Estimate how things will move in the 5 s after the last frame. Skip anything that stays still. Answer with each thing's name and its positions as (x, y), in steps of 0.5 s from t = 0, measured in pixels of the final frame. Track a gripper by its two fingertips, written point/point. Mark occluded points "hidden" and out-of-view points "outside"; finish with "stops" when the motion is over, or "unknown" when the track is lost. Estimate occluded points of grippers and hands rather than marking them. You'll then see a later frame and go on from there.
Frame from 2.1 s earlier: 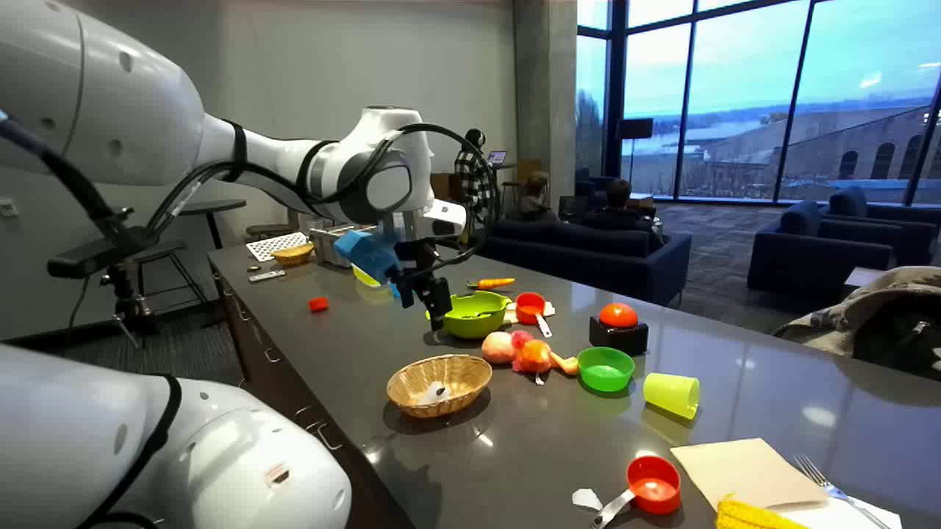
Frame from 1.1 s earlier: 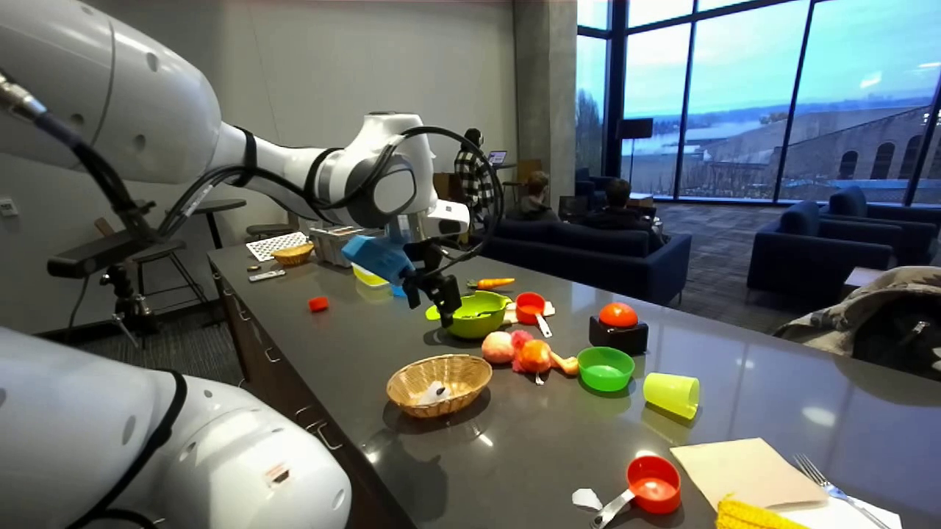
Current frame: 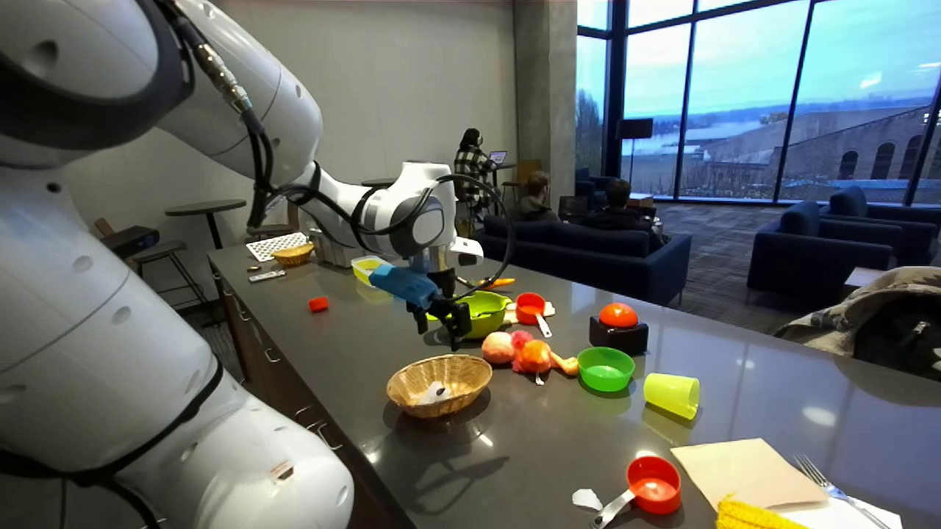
gripper: (455, 349)/(424, 334) (460, 360)/(430, 344) (460, 366)/(430, 349) (457, 374)/(428, 356) (453, 380)/(425, 361) (448, 388)/(420, 368) (450, 392)/(421, 372) (450, 394)/(421, 373) (447, 398)/(422, 379) (442, 394)/(430, 385) (442, 388)/(433, 381)

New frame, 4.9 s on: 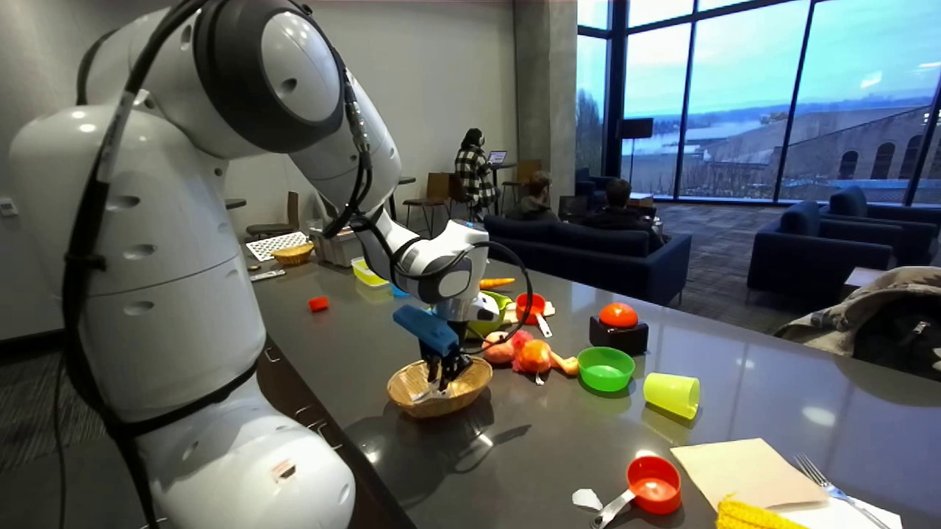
small white plastic utensil: (431, 391) (432, 390) (436, 384) (441, 362) (477, 333) (523, 311) (570, 305) (594, 305) (616, 323) (634, 351) (643, 367)
gripper: (442, 389)/(432, 382) (441, 383)/(434, 377) (440, 372)/(436, 369) (443, 352)/(438, 349) (473, 322)/(468, 321) (520, 298)/(515, 298) (564, 291)/(559, 291) (594, 295)/(588, 295) (610, 307)/(605, 307) (627, 330)/(609, 328) (595, 323)/(563, 319)

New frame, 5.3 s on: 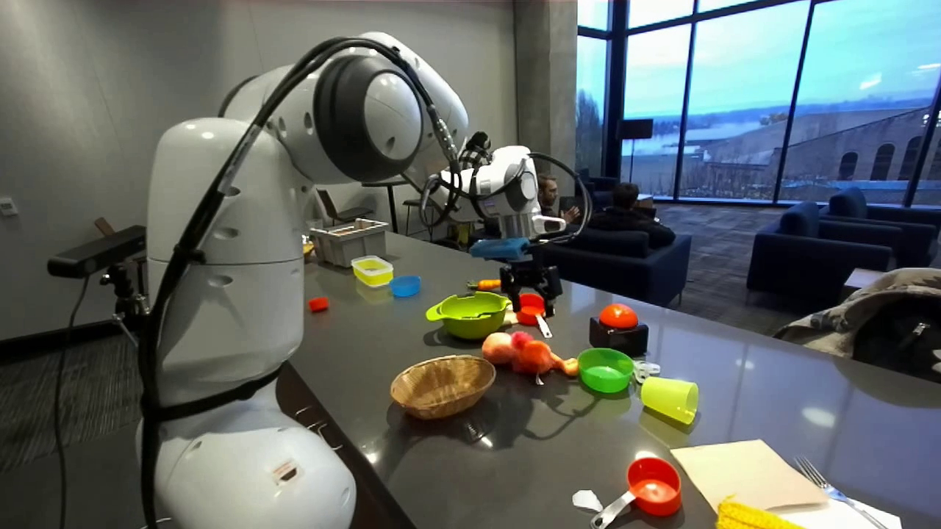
gripper: (549, 315)/(519, 311) (501, 328)/(477, 323) (495, 389)/(482, 369) (494, 453)/(491, 418) (500, 474)/(502, 432) (500, 426)/(501, 393) (509, 366)/(518, 346) (529, 386)/(546, 367) (539, 421)/(563, 400) (580, 481)/(605, 450) outside/(700, 518)

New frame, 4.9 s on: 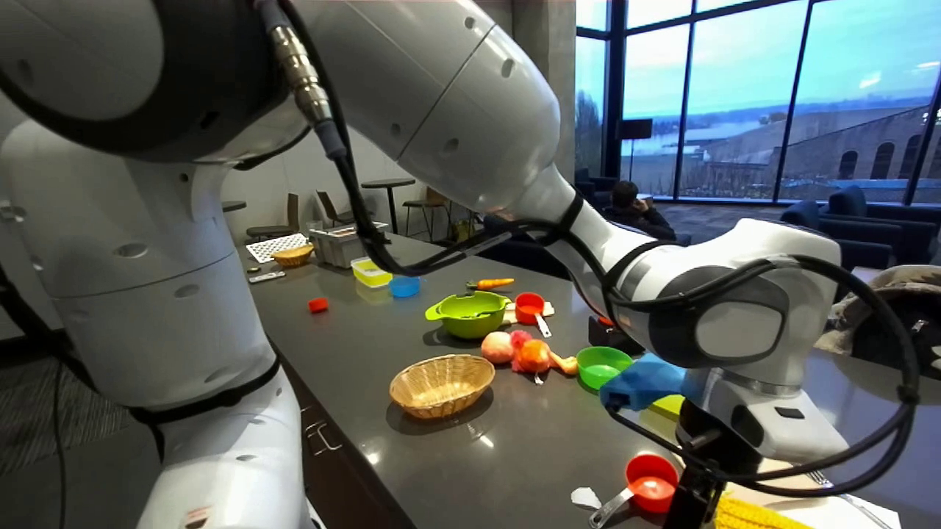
yellow knitted potholder: (759, 520) (759, 520) (759, 520) (759, 520) (759, 520) hidden hidden hidden hidden hidden (734, 525)
gripper: outside/(696, 518) outside/(702, 513) outside/(702, 514) outside outside outside outside outside outside outside outside

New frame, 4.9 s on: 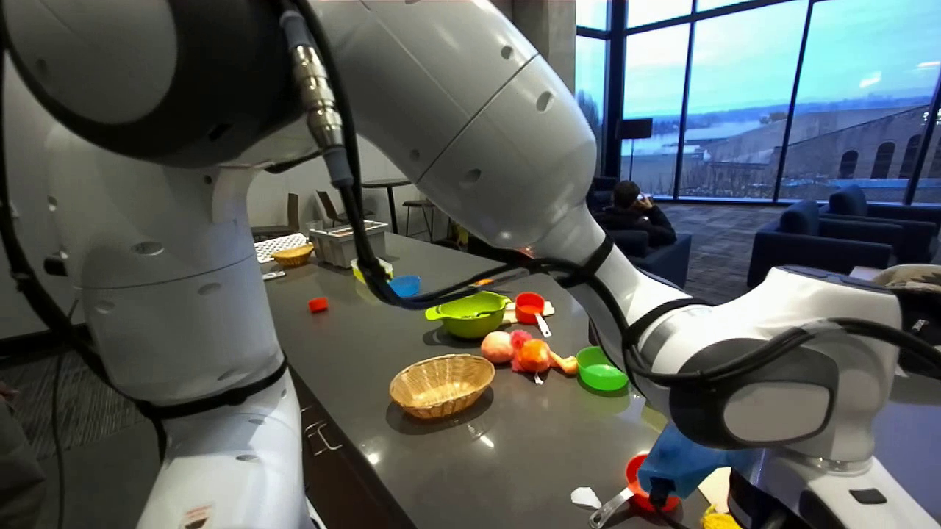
yellow knitted potholder: (738, 525) (722, 527) (713, 528) (727, 528) (748, 521) (723, 491) (682, 451) (626, 400) (637, 435) (635, 445) (624, 426)
gripper: outside outside outside outside (808, 506)/(808, 503) (758, 428)/(757, 425) (688, 358)/(687, 356) (628, 328)/(627, 327) (633, 340)/(632, 339) (642, 326)/(641, 325) (629, 285)/(627, 284)

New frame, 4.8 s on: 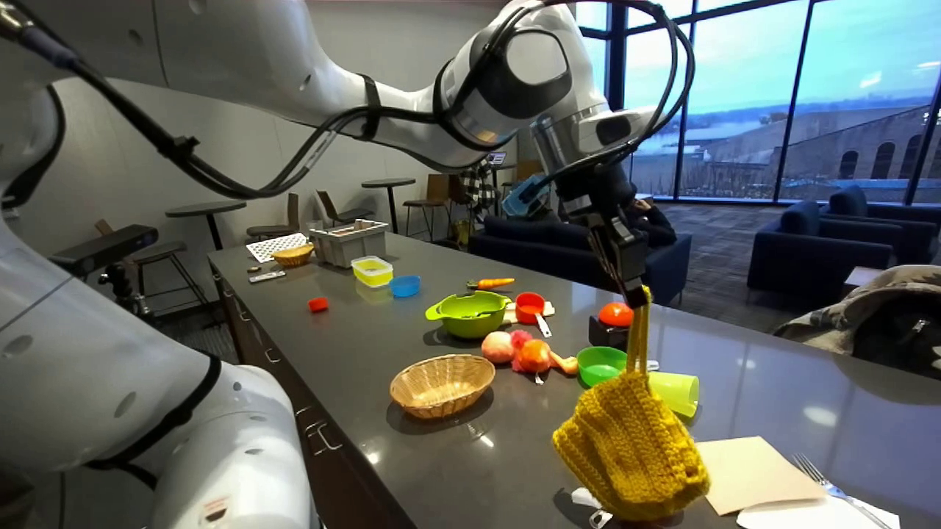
yellow knitted potholder: (631, 444) (614, 398) (588, 356) (564, 328) (543, 312) (525, 304) (515, 296) (509, 312) (505, 348) (507, 368) (498, 357)
gripper: (638, 305)/(637, 304) (611, 257)/(609, 256) (585, 225)/(584, 225) (563, 195)/(562, 195) (544, 186)/(542, 187) (514, 184)/(513, 184) (505, 177)/(504, 178) (496, 197)/(495, 198) (502, 258)/(501, 258) (493, 268)/(491, 268) (488, 241)/(486, 242)

